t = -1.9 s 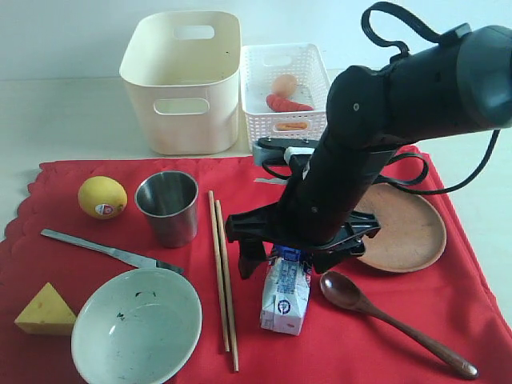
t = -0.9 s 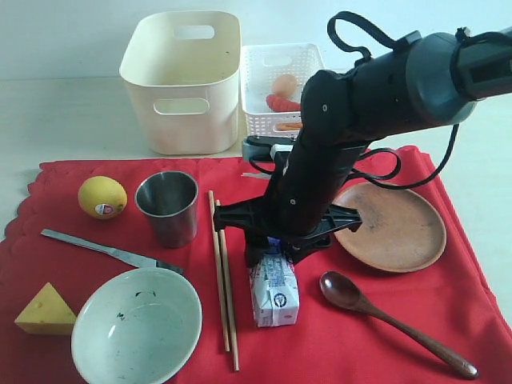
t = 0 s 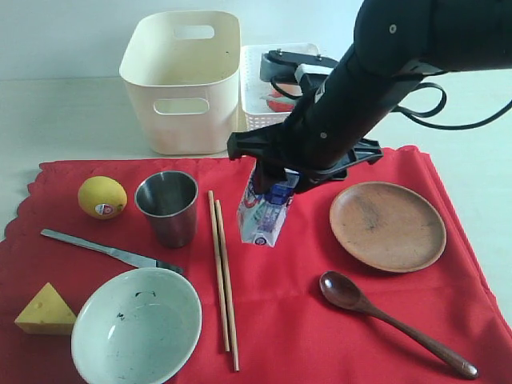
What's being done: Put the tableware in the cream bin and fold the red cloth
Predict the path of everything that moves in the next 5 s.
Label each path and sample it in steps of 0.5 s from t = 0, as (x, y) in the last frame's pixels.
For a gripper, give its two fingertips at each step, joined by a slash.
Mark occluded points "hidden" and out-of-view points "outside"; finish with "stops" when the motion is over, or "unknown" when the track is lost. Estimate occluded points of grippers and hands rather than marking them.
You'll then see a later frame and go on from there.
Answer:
blue and white milk carton: (266, 205) (266, 76) (271, 84) (276, 91) (282, 98) (287, 101) stops
robot's right gripper: (253, 188)/(293, 189) (255, 57)/(294, 63) (287, 39)/(319, 46) (270, 81)/(297, 88) (274, 57)/(319, 61) (279, 10)/(329, 15) (269, 15)/(315, 18) (184, 43)/(231, 32) (91, 80)/(139, 56) (52, 160)/(97, 123) (66, 197)/(100, 156)

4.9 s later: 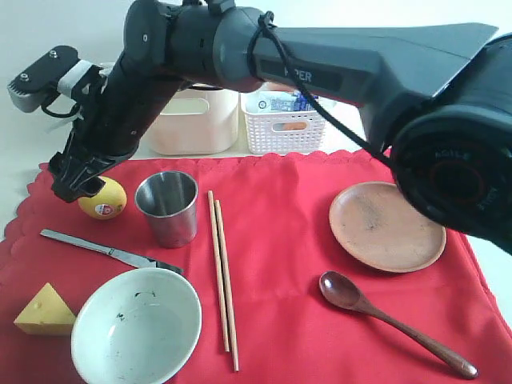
yellow lemon with sticker: (102, 198) (102, 198) (104, 198) (107, 194) (109, 193) (95, 155) (103, 88) (171, 25) (250, 11) (280, 52) (280, 83)
robot's right gripper: (63, 194)/(99, 153) (72, 209)/(109, 164) (80, 218)/(116, 175) (87, 204)/(114, 174) (88, 204)/(114, 175) (68, 165)/(98, 135) (56, 93)/(96, 66) (142, 7)/outside outside (265, 35)/(300, 31) (266, 93)/(297, 88)

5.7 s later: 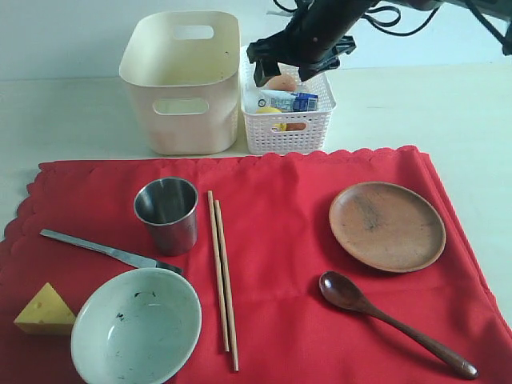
robot's right gripper: (258, 82)/(299, 78) (267, 79)/(307, 76) (275, 30)/(320, 31) outside outside (7, 9)/outside outside/(4, 155) (5, 303)/(41, 249) (9, 330)/(40, 266) (38, 337)/(66, 273) (34, 340)/(67, 278)

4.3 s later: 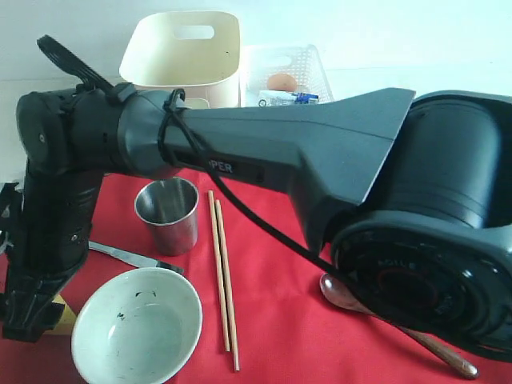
yellow cheese wedge: (46, 312) (46, 312) (50, 313) (42, 294) (29, 221) (41, 128) (105, 58) (202, 18) (269, 2) (285, 13) (282, 50)
robot's right gripper: (23, 334)/(51, 269) (27, 335)/(59, 271) (42, 329)/(66, 288) (24, 309)/(52, 268) (4, 232)/(43, 197) outside/(41, 101) (79, 46)/(123, 26) (176, 12)/outside outside outside (271, 46)/(300, 42)

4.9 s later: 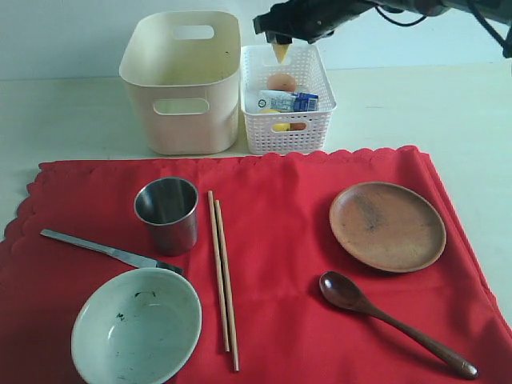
yellow cheese wedge: (281, 46) (289, 66) (300, 83) stops
robot's right gripper: (269, 36)/(297, 32) (281, 63)/(308, 59) (279, 70)/(315, 63) (280, 48)/(319, 40) (287, 86)/(327, 84) (301, 57)/(341, 56) (332, 71)/(376, 67) (393, 108)/(440, 96) (390, 239)/(414, 201) (394, 312)/(407, 265) (379, 314)/(394, 273)

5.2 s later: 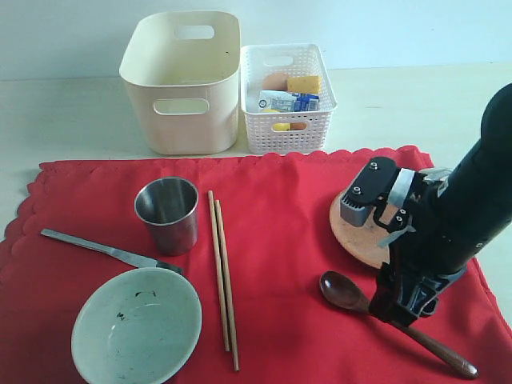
dark wooden spoon: (394, 322) (396, 322) (398, 321) (398, 313) (375, 267) (315, 156) (264, 55) (229, 29) (212, 17) (217, 40) (204, 86)
robot's right gripper: (376, 315)/(394, 276) (384, 332)/(406, 295) (386, 332)/(402, 306) (396, 331)/(400, 324) (381, 300)/(386, 293) (308, 162)/(315, 159) (250, 60)/(256, 59) (214, 35)/(220, 36) (202, 20)/(208, 22) (212, 46)/(217, 47) (207, 51)/(222, 53)

